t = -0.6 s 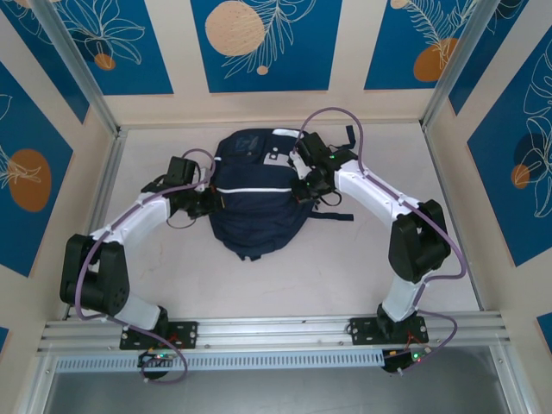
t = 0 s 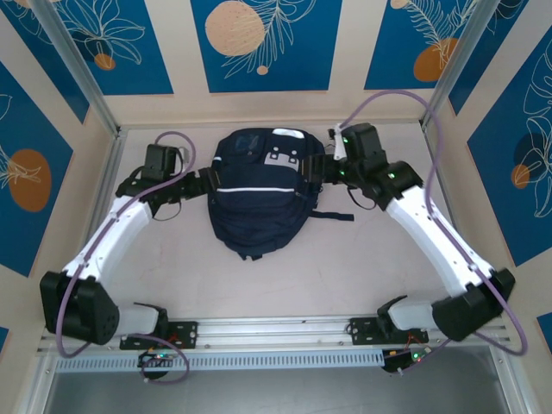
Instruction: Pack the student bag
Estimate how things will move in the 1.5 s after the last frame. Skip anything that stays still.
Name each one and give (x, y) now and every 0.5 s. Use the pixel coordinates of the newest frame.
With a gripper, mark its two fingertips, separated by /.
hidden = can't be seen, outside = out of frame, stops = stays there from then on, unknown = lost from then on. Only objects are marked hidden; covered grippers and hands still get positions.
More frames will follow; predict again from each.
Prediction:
left gripper: (219, 183)/(201, 187) (180, 190)/(147, 196) (179, 206)/(136, 218) (193, 207)/(147, 208)
right gripper: (302, 174)/(316, 164) (344, 180)/(381, 184) (357, 197)/(405, 209) (348, 195)/(396, 203)

